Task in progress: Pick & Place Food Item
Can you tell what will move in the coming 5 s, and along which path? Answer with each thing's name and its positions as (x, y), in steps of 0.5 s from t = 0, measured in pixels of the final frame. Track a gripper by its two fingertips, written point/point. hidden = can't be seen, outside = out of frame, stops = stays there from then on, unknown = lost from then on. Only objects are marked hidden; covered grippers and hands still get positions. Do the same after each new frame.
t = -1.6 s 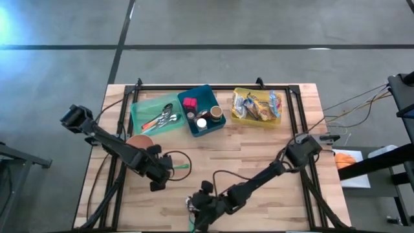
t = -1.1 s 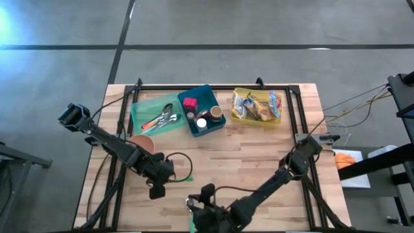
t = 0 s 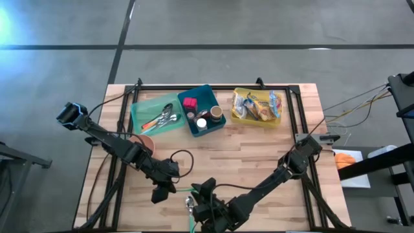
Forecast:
gold fork with green handle: (181, 190) (181, 191) (182, 190) (183, 186) (190, 174) (197, 157) (195, 150) (192, 149) (190, 149) (188, 153) (186, 151)
robot's left gripper: (175, 191)/(175, 191) (175, 192)/(175, 192) (175, 192)/(175, 193) (171, 186)/(169, 193) (168, 166)/(165, 175) (171, 154)/(169, 164) (183, 153)/(181, 162) (194, 149)/(193, 158) (195, 149)/(195, 158) (195, 156)/(195, 157) (193, 154)/(193, 154)
robot's right gripper: (192, 190)/(192, 183) (192, 187)/(192, 187) (192, 187)/(192, 187) (193, 186)/(193, 186) (201, 180)/(201, 180) (211, 167)/(211, 167) (208, 157)/(208, 157) (203, 155)/(203, 155) (201, 156)/(201, 156) (200, 158)/(200, 158) (198, 159)/(200, 157)

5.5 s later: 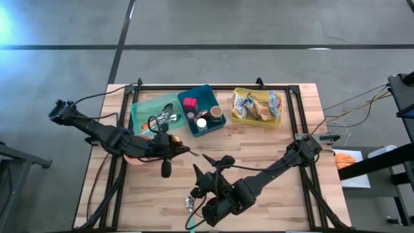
gold fork with green handle: (184, 147) (170, 124) (158, 117) (160, 121) (161, 125) (161, 126) stops
robot's left gripper: (190, 149)/(190, 149) (173, 123)/(173, 123) (159, 105)/(159, 105) (155, 113)/(155, 113) (155, 123)/(155, 123) (157, 127)/(157, 127) (158, 126)/(158, 126) (158, 126)/(159, 127) (156, 122)/(159, 129) (160, 110)/(165, 117) (156, 96)/(161, 101)
robot's right gripper: (194, 163)/(203, 154) (202, 166)/(210, 157) (210, 170)/(218, 161) (212, 174)/(220, 165) (213, 176)/(221, 166) (213, 176)/(220, 166) (213, 176)/(220, 167) (213, 176)/(221, 167) (213, 177)/(221, 167) (207, 192)/(215, 183) (207, 198)/(212, 195)

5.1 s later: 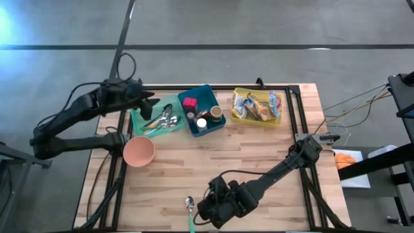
robot's left gripper: (155, 94)/(160, 100) (154, 96)/(160, 101) (155, 97)/(161, 102) (165, 114)/(169, 118) (173, 146)/(175, 149) (170, 162)/(173, 167) (171, 161)/(175, 166) (172, 163)/(177, 167) (182, 167)/(187, 172) (200, 167)/(205, 171) (197, 177)/(203, 179)
robot's right gripper: (206, 198)/(211, 195) (202, 210)/(207, 207) (196, 210)/(201, 207) (208, 186)/(212, 182) (217, 169)/(221, 165) (227, 156)/(231, 151) (246, 149)/(248, 144) (254, 148)/(255, 143) stops

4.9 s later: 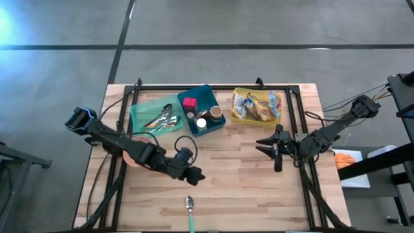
spoon with mint handle: (191, 215) (191, 215) (191, 215) (191, 215) (191, 215) (191, 215) (191, 215) (191, 215) (192, 215) (194, 214) (193, 207)
robot's left gripper: (199, 175)/(205, 178) (187, 187)/(196, 188) (182, 202)/(192, 201) (186, 207)/(195, 206) (186, 216)/(195, 215) (185, 222)/(195, 220) (186, 222)/(195, 221) (189, 222)/(194, 222) (193, 219)/(194, 219) (194, 216)/(197, 215) (194, 208)/(195, 208)

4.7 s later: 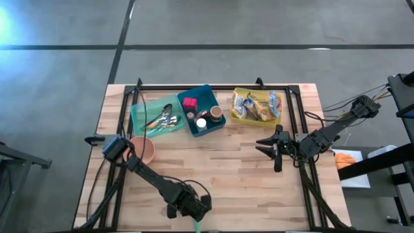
spoon with mint handle: (195, 214) (192, 202) (190, 191) (172, 161) (159, 134) (154, 125) (155, 125) (156, 125) stops
robot's left gripper: (194, 213)/(196, 212) (193, 205)/(194, 204) (188, 190)/(189, 190) (170, 160)/(172, 160) (160, 132)/(161, 132) (148, 121)/(149, 122) (145, 119)/(146, 119) (146, 120)/(147, 121) (150, 117)/(151, 117) (154, 116)/(154, 117) (158, 120)/(159, 121)

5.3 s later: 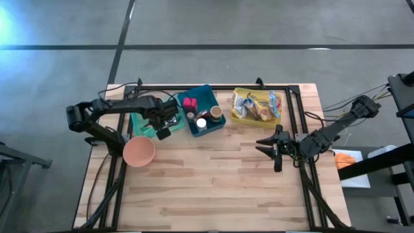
robot's left gripper: (158, 124)/(158, 125) (159, 129)/(160, 129) (159, 127)/(161, 130) (160, 127)/(161, 130) (162, 125)/(163, 129) (164, 128)/(165, 132) (160, 134)/(161, 138) (164, 143)/(164, 147) (165, 146)/(165, 150) stops
robot's right gripper: (255, 147)/(256, 143) (255, 147)/(256, 143) (255, 147)/(256, 143) (255, 147)/(256, 143) (255, 147)/(256, 143) (255, 147)/(256, 143) (255, 147)/(256, 143) (255, 147)/(256, 143) (255, 147)/(256, 143) (255, 147)/(255, 142) (278, 143)/(277, 138)

